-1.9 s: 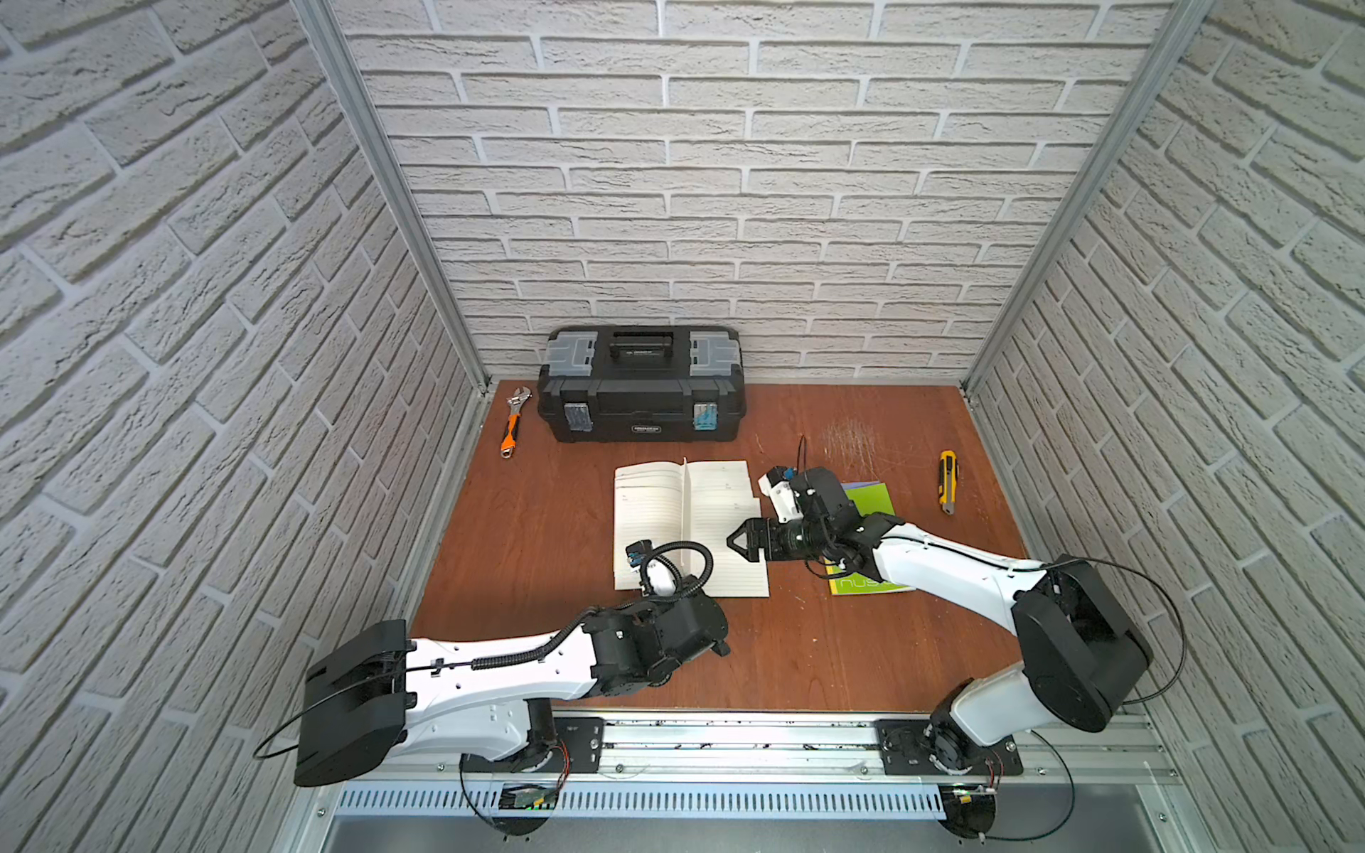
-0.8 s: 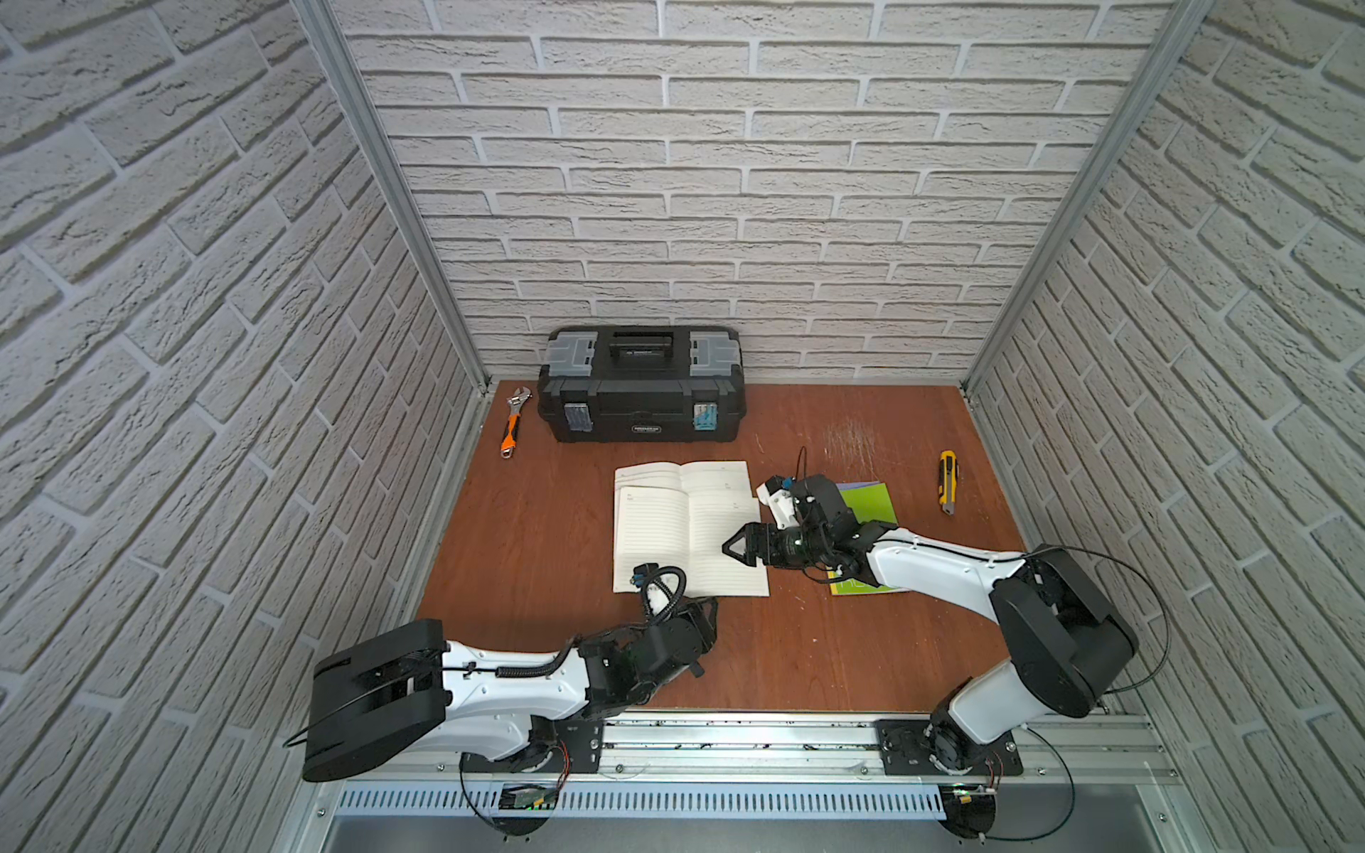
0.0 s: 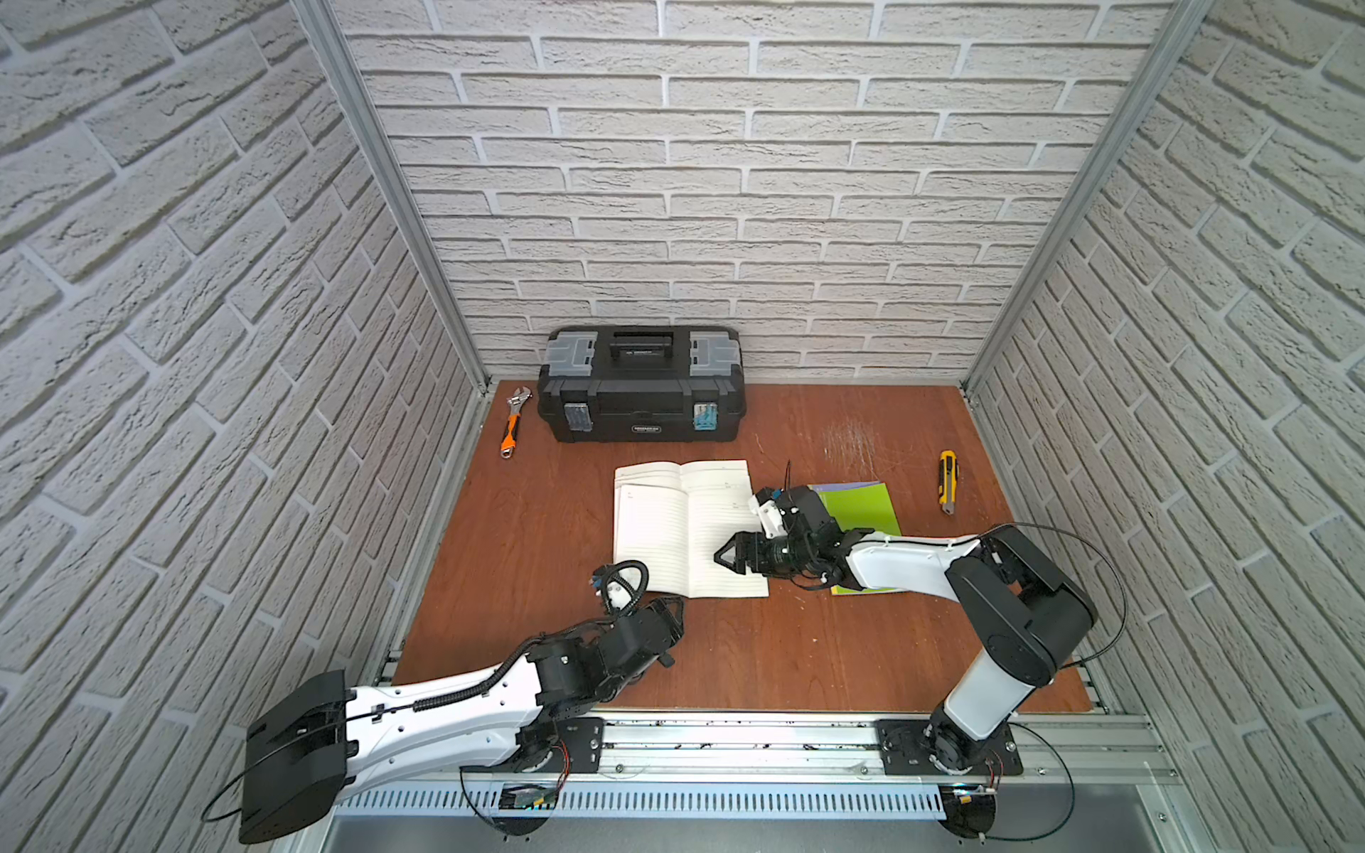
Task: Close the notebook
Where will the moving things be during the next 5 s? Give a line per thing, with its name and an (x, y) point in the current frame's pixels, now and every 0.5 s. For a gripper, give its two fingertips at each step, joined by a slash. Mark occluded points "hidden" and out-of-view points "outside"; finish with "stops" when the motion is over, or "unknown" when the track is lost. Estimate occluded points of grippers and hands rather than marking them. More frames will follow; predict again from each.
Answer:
white and orange notebook: (691, 542) (691, 542) (691, 542) (703, 538) (723, 534) (736, 531) (746, 526) (757, 518) stops
robot's left gripper: (659, 614)/(680, 601) (652, 610)/(672, 596) (654, 596)/(672, 582) (672, 577)/(690, 565) (704, 568)/(724, 558) (721, 571)/(741, 563) (749, 565)/(765, 560) (769, 552)/(790, 548) (775, 549)/(809, 551) (763, 562)/(810, 569) (741, 552)/(793, 562)
robot's right gripper: (715, 558)/(747, 563) (716, 559)/(747, 563) (716, 559)/(747, 563) (716, 559)/(746, 563) (716, 560)/(746, 564) (728, 565)/(760, 570) (762, 559)/(800, 566) (785, 547)/(826, 554) (800, 509)/(843, 513) (770, 483)/(805, 488) (752, 485)/(783, 492)

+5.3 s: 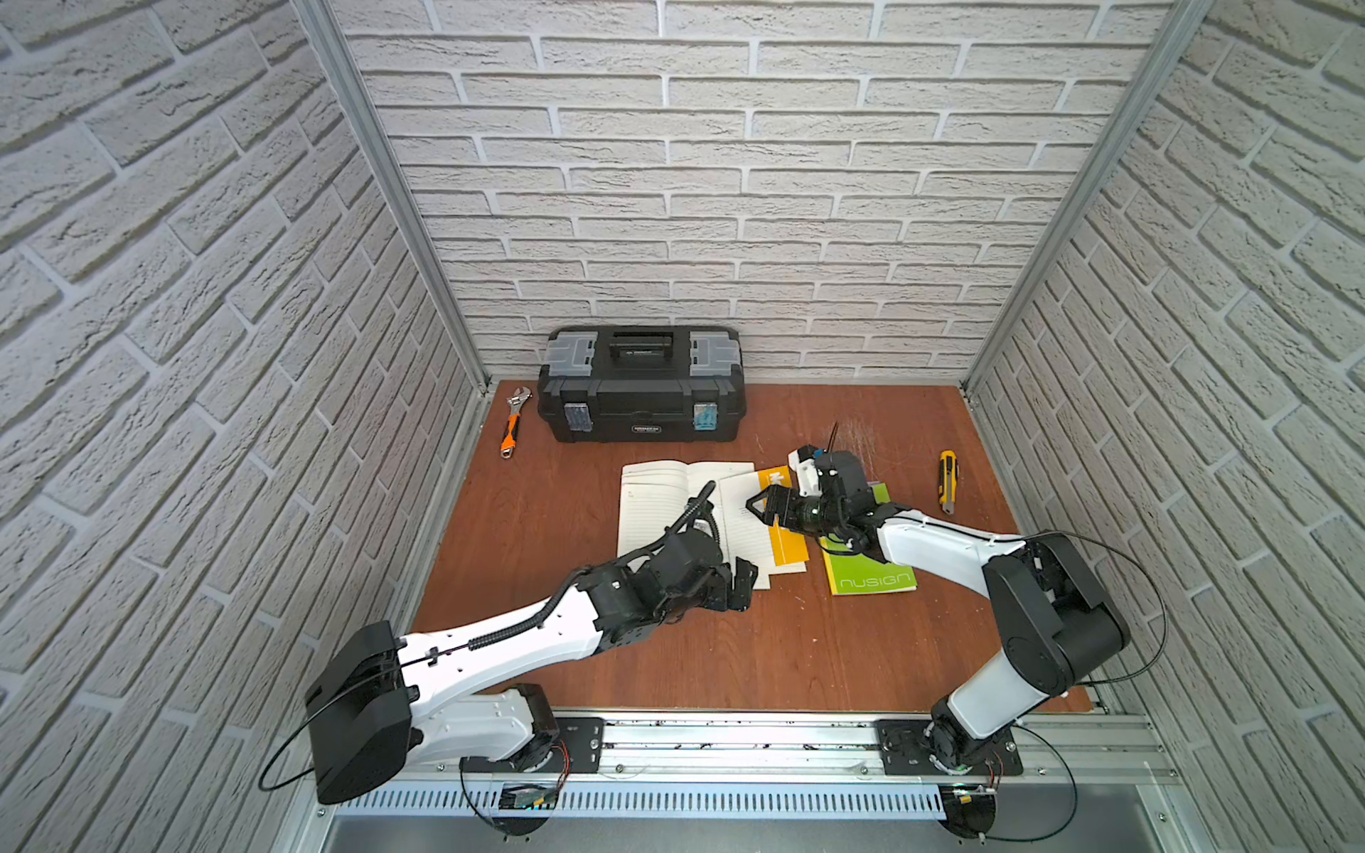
white and orange notebook: (764, 522) (764, 525) (764, 527) (764, 527) (764, 527) (766, 525) (790, 502) (845, 497) (885, 518) (874, 520) (865, 531)
robot's left gripper: (703, 563)/(755, 571) (702, 559)/(743, 552) (728, 548)/(749, 543) (725, 543)/(747, 537) (729, 544)/(744, 539) (745, 540)/(746, 540) (758, 520)/(759, 520) (822, 502)/(823, 502) (876, 542)/(877, 542) (857, 538)/(858, 538) (841, 546)/(842, 545)
robot's right gripper: (747, 504)/(777, 513) (750, 515)/(778, 524) (757, 533)/(776, 539) (758, 533)/(775, 539) (758, 533)/(776, 539) (758, 533)/(776, 539) (759, 478)/(794, 482) (870, 475)/(914, 490) (881, 506)/(922, 527) (869, 506)/(905, 528) (861, 507)/(894, 529)

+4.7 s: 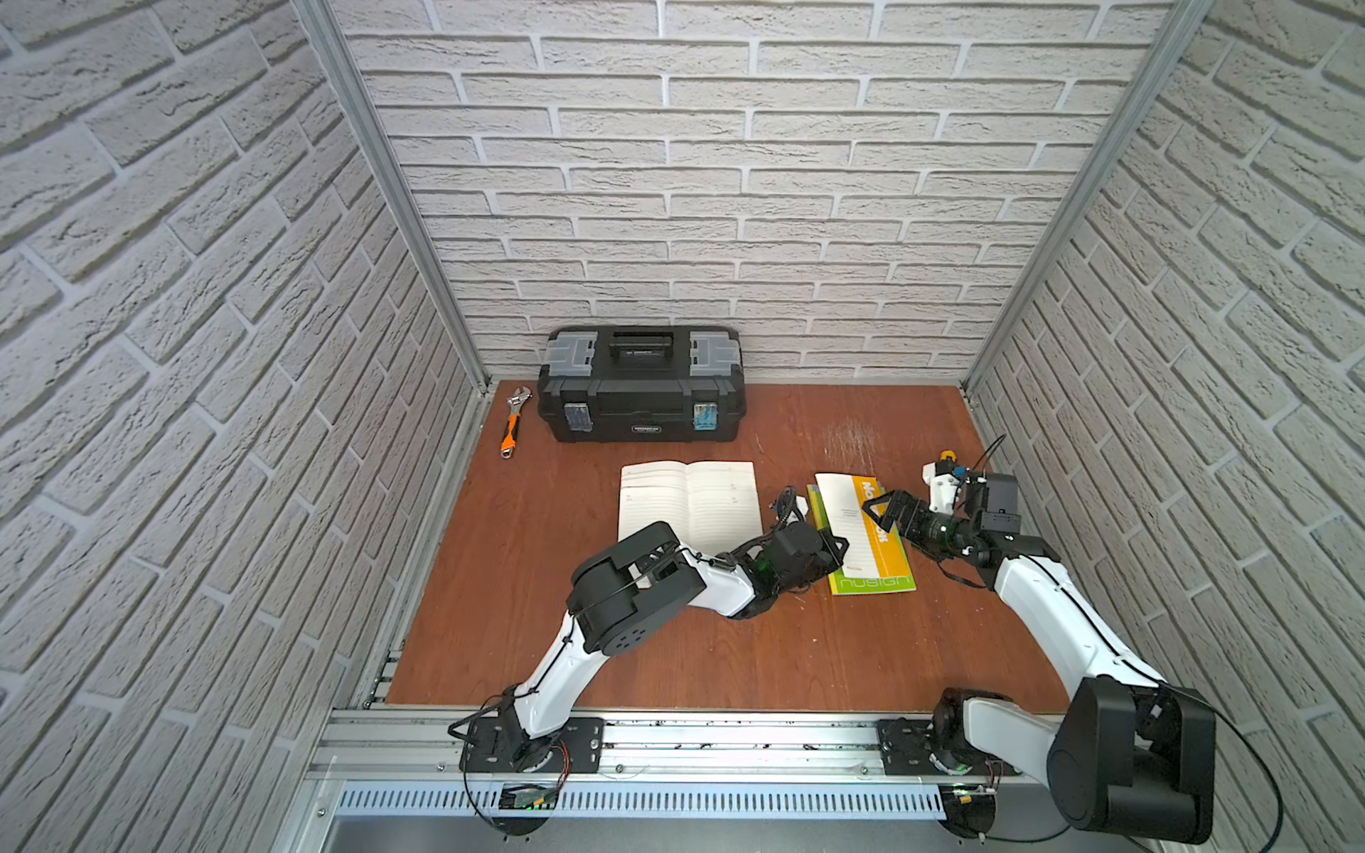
robot's left gripper: (846, 543)/(847, 542) (843, 549)/(844, 549) (850, 553)/(850, 552) (851, 554)/(852, 554) (843, 562)/(855, 554) (822, 555)/(844, 547) (747, 548)/(769, 547) (670, 590)/(691, 588) (657, 611)/(675, 606) (652, 611)/(667, 601) (636, 611)/(651, 601)
robot's right gripper: (865, 505)/(900, 528) (859, 507)/(891, 530) (856, 512)/(888, 536) (853, 523)/(887, 547) (851, 518)/(885, 541) (851, 518)/(886, 541) (854, 525)/(890, 548) (854, 497)/(894, 510) (776, 535)/(813, 540) (725, 555)/(763, 557) (713, 556)/(750, 557)

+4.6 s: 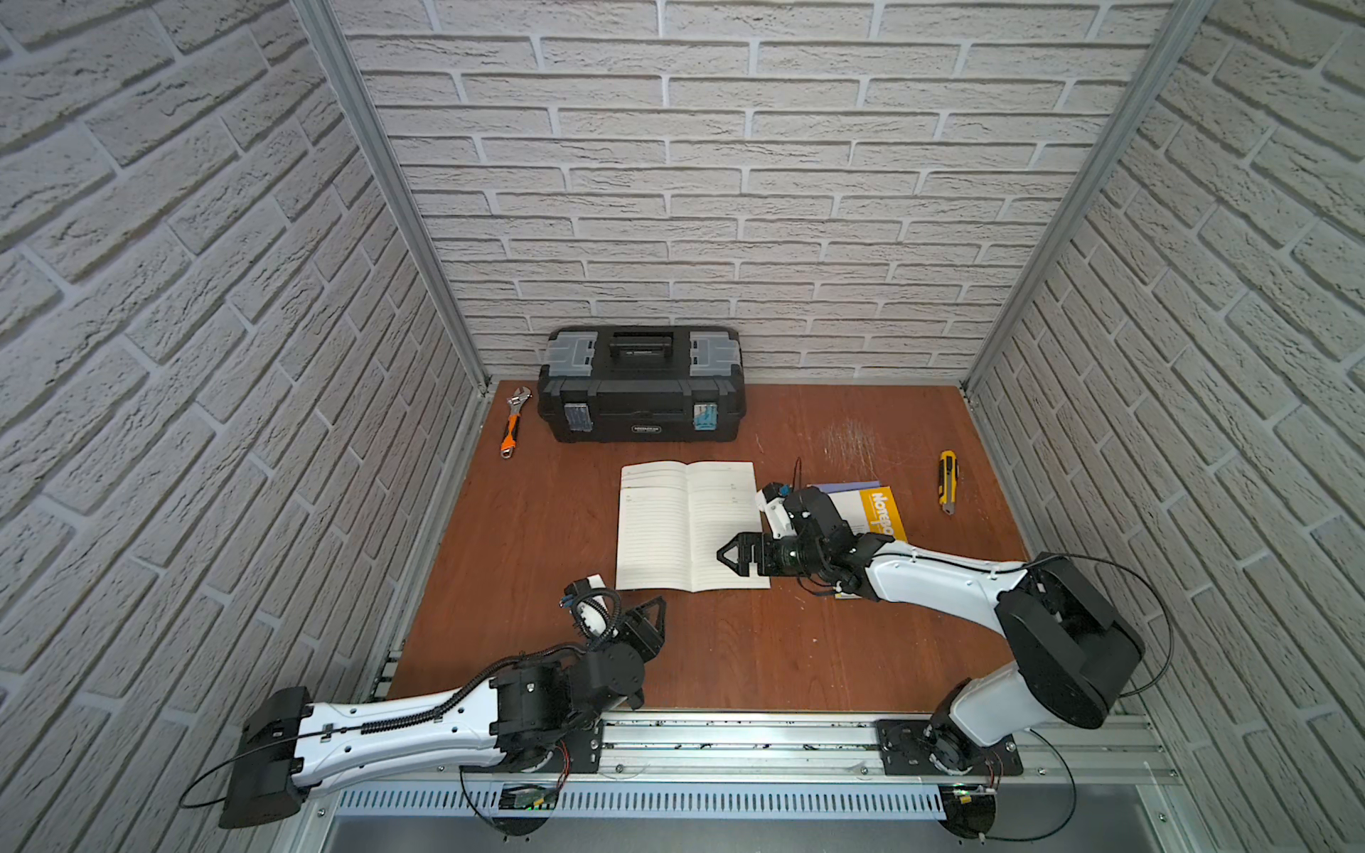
white and orange notebook: (691, 525) (691, 525) (691, 525) (691, 525) (691, 525) (693, 525) (700, 522) (708, 522) (714, 522) stops
robot's left gripper: (648, 610)/(663, 599) (636, 618)/(652, 608) (644, 619)/(662, 608) (648, 606)/(666, 595) (647, 597)/(665, 584) (658, 582)/(676, 570) (668, 571)/(686, 561) (673, 565)/(692, 555) (678, 556)/(699, 546) (679, 546)/(687, 543) (697, 540)/(702, 539)

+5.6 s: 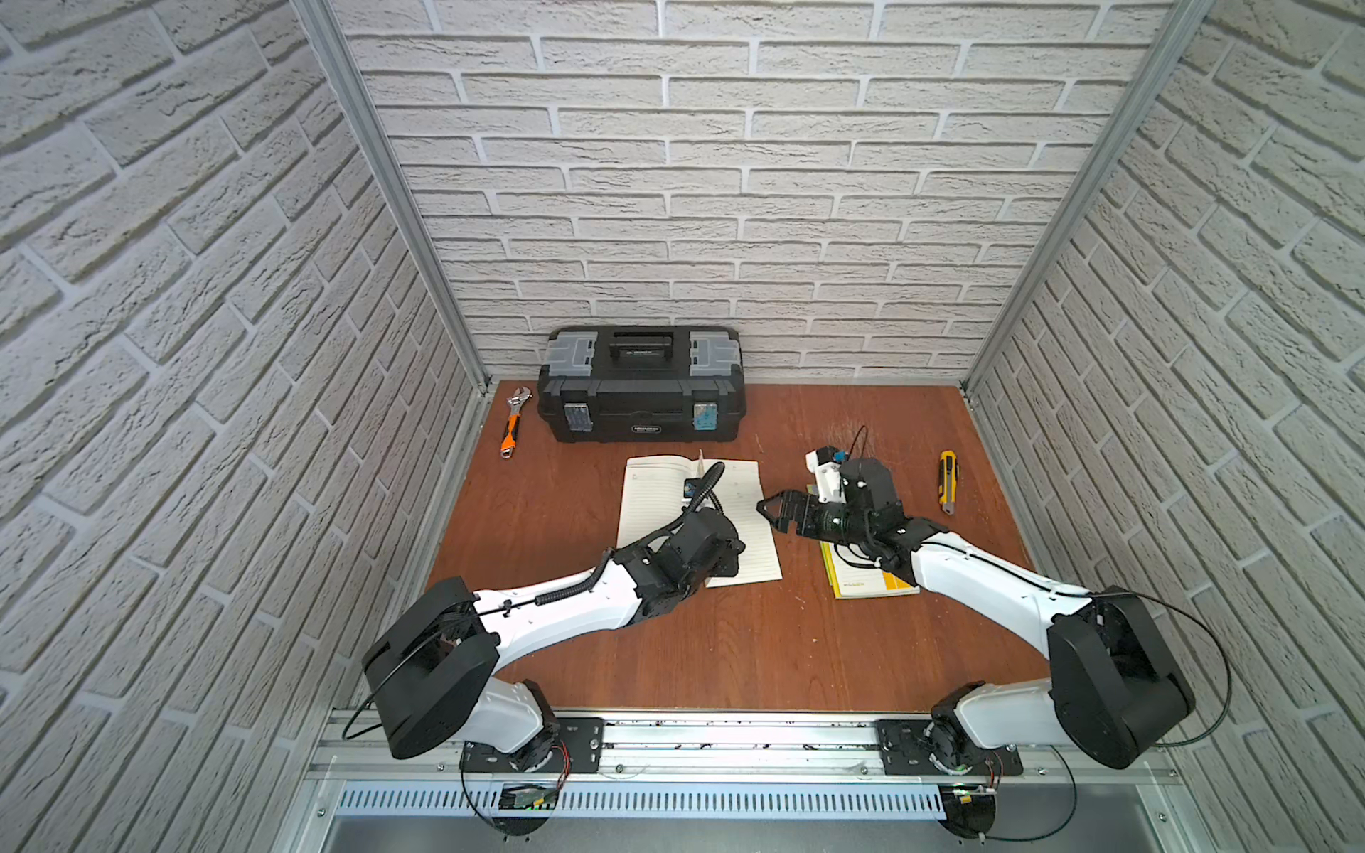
robot's left gripper: (713, 539)/(737, 538) (748, 537)/(776, 540) (766, 544)/(795, 547) (749, 563)/(778, 567) (746, 569)/(775, 572) (744, 574)/(773, 577) (735, 546)/(761, 547) (694, 548)/(716, 542) stops
robot's right gripper: (758, 507)/(794, 515) (774, 499)/(810, 509) (771, 490)/(805, 500) (758, 491)/(789, 504) (728, 495)/(758, 508) (728, 500)/(758, 514) (726, 511)/(757, 525) stops

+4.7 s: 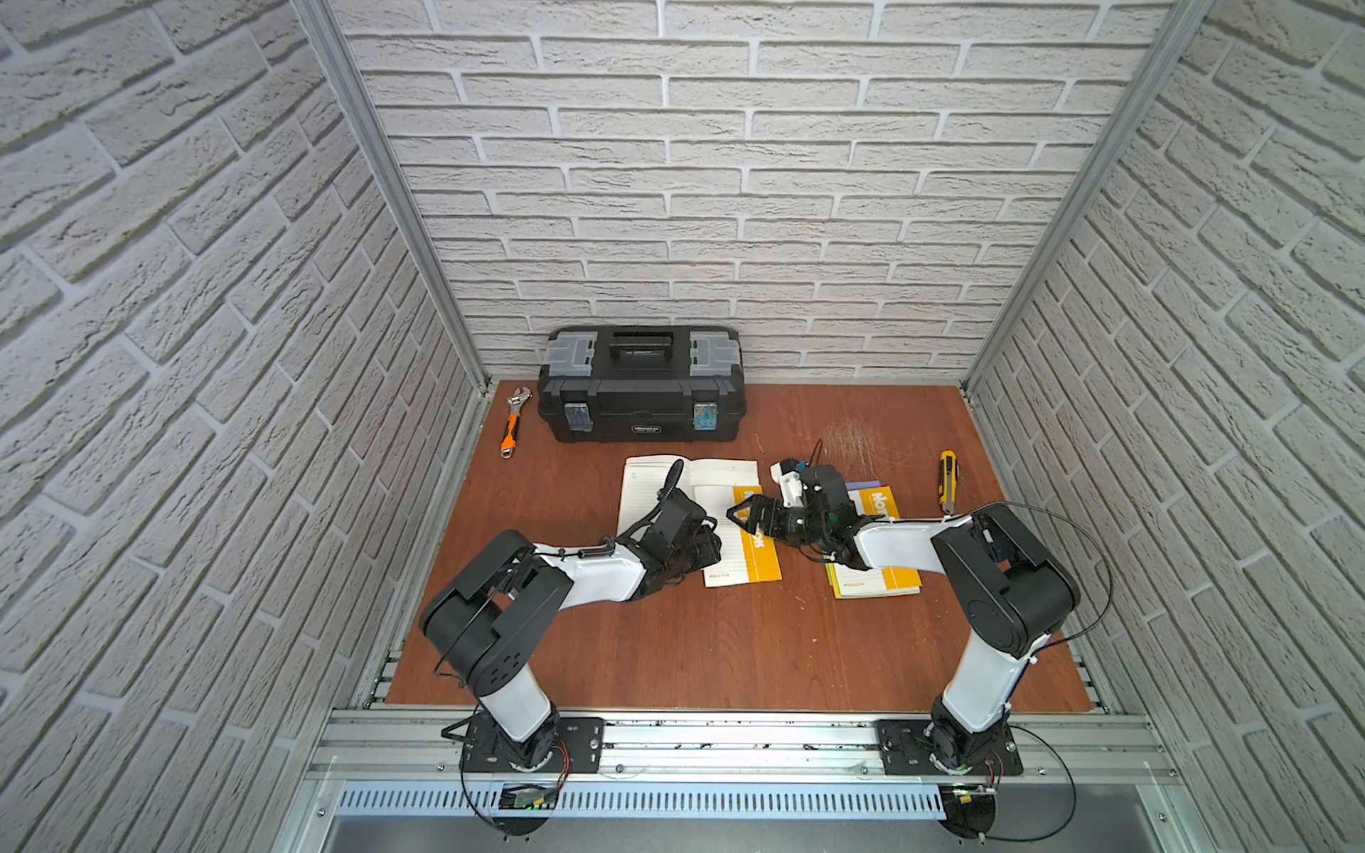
white and orange notebook: (738, 535) (740, 530) (741, 524) (770, 516) (837, 505) (875, 508) (869, 522) (867, 528) (866, 542) stops
robot's left gripper: (700, 549)/(718, 542) (711, 544)/(719, 540) (721, 537)/(723, 536) (746, 517)/(749, 516) (817, 507)/(820, 506) (861, 502)/(864, 501) (850, 523)/(852, 522) (846, 531)/(847, 530) (839, 544)/(840, 543) (844, 546)/(845, 544) (846, 554)/(847, 553)
robot's right gripper: (728, 514)/(758, 526) (728, 515)/(759, 526) (732, 517)/(765, 529) (765, 454)/(794, 464) (845, 459)/(877, 475) (864, 470)/(894, 492) (865, 472)/(895, 493) (861, 483)/(891, 505) (852, 502)/(882, 525) (849, 511)/(881, 533) (848, 516)/(880, 538)

